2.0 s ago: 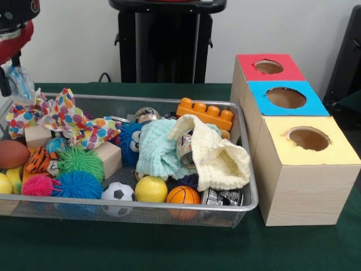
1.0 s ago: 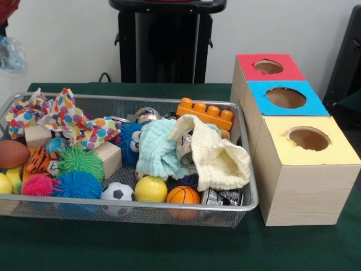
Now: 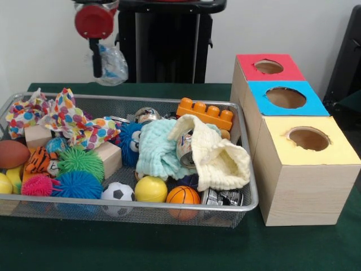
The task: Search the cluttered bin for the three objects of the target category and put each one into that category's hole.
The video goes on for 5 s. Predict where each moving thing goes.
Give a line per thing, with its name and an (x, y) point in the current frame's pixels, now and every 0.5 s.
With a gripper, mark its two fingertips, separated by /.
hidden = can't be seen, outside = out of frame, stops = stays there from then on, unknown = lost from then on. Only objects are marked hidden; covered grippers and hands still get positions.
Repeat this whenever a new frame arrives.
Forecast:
crushed clear plastic bottle: (109, 65) (156, 67) (194, 74) (209, 78) (219, 78) (239, 73) (258, 68) (264, 71) (265, 78) (276, 76) (284, 73)
gripper: (90, 71)/(90, 64) (142, 73)/(140, 66) (183, 80)/(179, 73) (196, 84)/(193, 78) (205, 84)/(204, 77) (224, 78)/(222, 71) (243, 72)/(241, 65) (248, 75)/(248, 69) (250, 82)/(249, 76) (259, 80)/(258, 73) (268, 76)/(268, 69)

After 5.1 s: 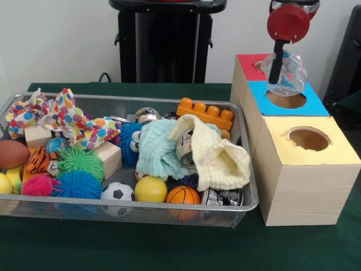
crushed clear plastic bottle: (285, 73) (286, 74) (269, 68) (242, 56) (239, 51) (259, 52) (277, 54) (290, 57) (300, 62) stops
gripper: (269, 76)/(269, 69) (271, 78)/(271, 72) (258, 71)/(259, 65) (224, 59)/(228, 54) (224, 54)/(227, 49) (249, 54)/(250, 49) (261, 57)/(263, 52) (274, 60)/(276, 55) (286, 66)/(287, 61) stops

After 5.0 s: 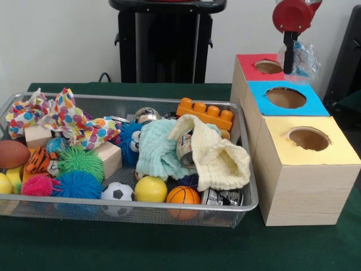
crushed clear plastic bottle: (300, 63) (295, 70) (294, 78) (296, 81) (291, 90) (290, 98) (284, 106) (274, 112) (267, 113) (266, 112) (273, 74)
gripper: (285, 67)/(287, 61) (280, 74)/(282, 69) (279, 81)/(281, 75) (282, 83)/(283, 77) (276, 95)/(278, 90) (277, 101)/(279, 96) (269, 110)/(271, 106) (263, 116)/(266, 112) (253, 120)/(256, 116) (252, 118)/(255, 115) (260, 80)/(261, 74)

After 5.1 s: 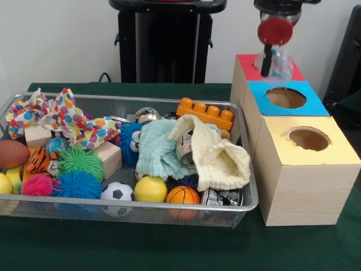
crushed clear plastic bottle: (275, 64) (279, 15) (285, 3) hidden hidden (289, 7) (283, 26) (285, 43) (283, 57) (278, 68) (275, 75)
gripper: (262, 68)/(262, 62) (263, 19)/(263, 12) (267, 6)/(266, 1) outside outside (270, 5)/(269, 2) (266, 32)/(265, 29) (272, 48)/(271, 44) (270, 61)/(270, 56) (263, 75)/(263, 71) (262, 79)/(262, 74)

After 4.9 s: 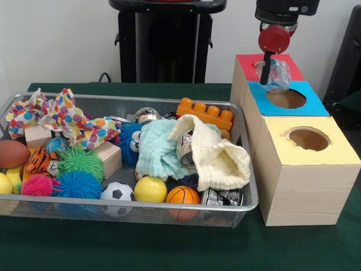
crushed clear plastic bottle: (274, 75) (280, 77) (287, 84) (286, 84) (286, 84) (286, 85) (286, 86) (286, 88) (286, 90) (283, 100) (282, 108)
gripper: (261, 79)/(261, 74) (265, 80)/(265, 76) (272, 88)/(272, 83) (272, 89)/(271, 84) (272, 89)/(271, 85) (272, 89)/(272, 85) (272, 90)/(272, 85) (271, 91)/(272, 86) (271, 92)/(272, 86) (267, 108)/(267, 102) (266, 118)/(266, 113)

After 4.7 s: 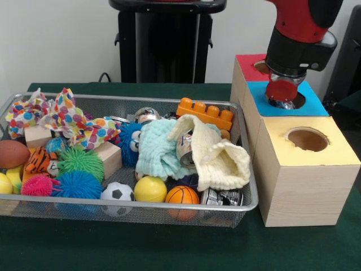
gripper: (265, 115)/(265, 110) (266, 119)/(266, 113) (267, 120)/(267, 115) (267, 124)/(267, 112) (267, 124)/(267, 112) (267, 123)/(267, 111) (270, 108)/(269, 95) (266, 87)/(266, 74) (229, 70)/(231, 58) (163, 59)/(169, 49) (162, 55)/(162, 55)

